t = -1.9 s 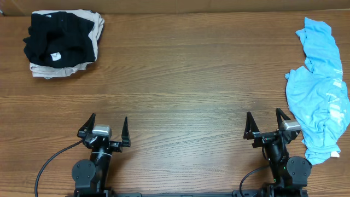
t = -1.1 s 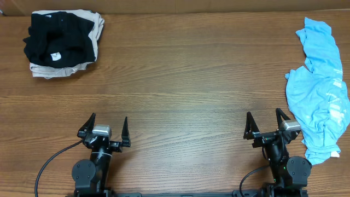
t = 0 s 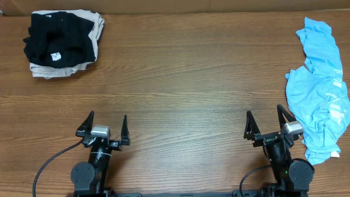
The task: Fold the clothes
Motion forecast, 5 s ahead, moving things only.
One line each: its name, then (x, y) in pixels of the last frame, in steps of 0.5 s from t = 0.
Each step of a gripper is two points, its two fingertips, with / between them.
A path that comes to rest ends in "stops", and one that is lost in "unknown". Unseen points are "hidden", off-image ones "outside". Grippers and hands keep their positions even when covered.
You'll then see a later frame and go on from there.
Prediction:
light blue t-shirt: (319, 93) (319, 93) (319, 93) (319, 93) (319, 93) (319, 93) (319, 93) (319, 93) (319, 93) (319, 92) (314, 82)
robot's left gripper: (94, 112)/(124, 115) (86, 105)/(119, 108) (86, 75)/(119, 80) (102, 57)/(130, 62) (116, 67)/(139, 69) (119, 67)/(141, 69) (125, 63)/(147, 66) (126, 61)/(148, 65) (125, 59)/(147, 64) (124, 59)/(146, 63) (121, 41)/(143, 46)
robot's right gripper: (249, 111)/(278, 105) (259, 109)/(292, 102) (264, 91)/(297, 88) (251, 80)/(278, 84) (268, 89)/(288, 108) (317, 126)/(323, 154) (319, 133)/(323, 157) (316, 138)/(319, 155) (316, 143)/(317, 150) (317, 129)/(317, 129) (283, 94)/(283, 94)

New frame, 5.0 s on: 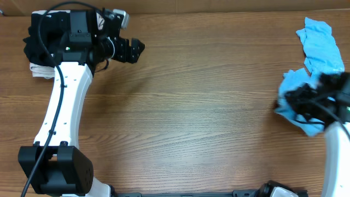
light blue t-shirt: (314, 82) (284, 85) (254, 87) (250, 91) (250, 91) (250, 91) (234, 87) (222, 83) (213, 79) (207, 76) (207, 76)
robot's left gripper: (121, 41)/(143, 46) (106, 40)/(132, 44) (104, 43)/(130, 47) (144, 80)/(164, 85) (173, 107)/(185, 116) (181, 115)/(186, 120) (159, 88)/(159, 88) (124, 40)/(149, 47) (169, 75)/(189, 89) (194, 95)/(204, 111) (192, 100)/(200, 113)
robot's right gripper: (283, 94)/(283, 94) (187, 120)/(191, 120) (190, 133)/(209, 134) (247, 100)/(268, 113) (251, 99)/(272, 113) (252, 99)/(273, 113) (252, 99)/(273, 113) (250, 101)/(271, 114) (251, 96)/(273, 110) (260, 97)/(281, 112) (260, 97)/(281, 112)

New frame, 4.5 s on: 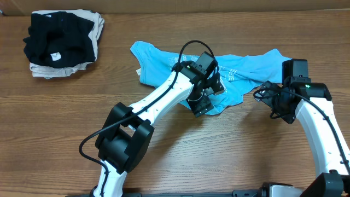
light blue t-shirt: (207, 76) (207, 76) (207, 76) (202, 74) (195, 76) (191, 77) (191, 80) (190, 87) (195, 87) (202, 84) (205, 83)
robot's left gripper: (194, 96)/(204, 112) (192, 99)/(199, 113) (190, 105)/(190, 105) (172, 93)/(172, 93) (163, 84)/(163, 84) (160, 80)/(160, 80) (157, 73)/(157, 73) (125, 58)/(125, 58) (133, 51)/(133, 51) (146, 51)/(147, 51) (149, 56)/(150, 56)
robot's right gripper: (260, 97)/(281, 112) (260, 97)/(281, 112) (260, 97)/(281, 112) (260, 97)/(281, 112) (259, 86)/(276, 99) (254, 93)/(267, 105) (262, 109)/(262, 109) (285, 104)/(285, 104) (291, 96)/(291, 96) (269, 52)/(284, 63) (249, 82)/(272, 96)

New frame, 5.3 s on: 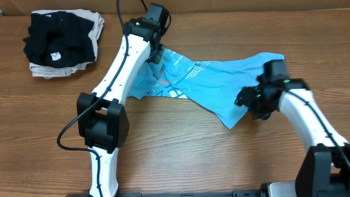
light blue t-shirt: (206, 82) (207, 82) (207, 82) (207, 80) (207, 84) (207, 84) (207, 85) (207, 86) (207, 86) (204, 82) (196, 71)
robot's left gripper: (145, 55)/(145, 55) (146, 56)/(146, 56) (146, 56)/(146, 56) (142, 57)/(143, 58) (129, 62)/(129, 62) (121, 53)/(130, 56) (128, 65)/(152, 77) (143, 89)/(161, 96) (147, 101)/(157, 105) (151, 99)/(153, 100) (140, 63)/(140, 63)
robot's right gripper: (234, 104)/(250, 112) (226, 119)/(240, 125) (226, 122)/(232, 125) (243, 119)/(243, 119) (276, 113)/(276, 113) (282, 102)/(282, 102) (282, 92)/(282, 92) (281, 92)/(281, 92) (281, 92)/(281, 92) (281, 92)/(281, 92) (286, 84)/(286, 84)

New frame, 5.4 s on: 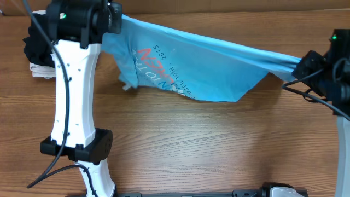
light blue t-shirt: (189, 62) (205, 67) (182, 82) (186, 50) (186, 26) (188, 24) (195, 47) (201, 71) (206, 85) stops
robot's left gripper: (96, 15)/(97, 15) outside outside outside outside (106, 29)/(106, 29) (106, 43)/(106, 43) (112, 91)/(113, 91) (126, 89)/(126, 89) (131, 66)/(131, 66) (141, 66)/(149, 67)
robot's right gripper: (306, 68)/(306, 68) outside outside outside outside (292, 36)/(292, 36) (313, 65)/(313, 65) (296, 111)/(298, 112) (278, 131)/(280, 132) (284, 117)/(286, 119) (285, 111)/(287, 114)

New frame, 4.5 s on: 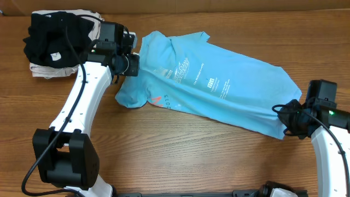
robot's left gripper: (131, 66)/(131, 66) (141, 66)/(149, 67) (138, 67)/(159, 71) (138, 67)/(159, 71) (137, 67)/(158, 71) (136, 67)/(157, 70) (136, 67)/(158, 70) (135, 67)/(158, 71) (135, 66)/(158, 70) (117, 84)/(142, 86) (125, 94)/(144, 94)
robot's right gripper: (284, 117)/(286, 119) (285, 111)/(287, 114) (269, 119)/(277, 126) (266, 125)/(273, 131) (267, 128)/(274, 133) (267, 127)/(270, 130) (268, 129)/(268, 129) (295, 118)/(295, 118) (307, 110)/(309, 113) (293, 107)/(307, 127) (281, 104)/(297, 122)

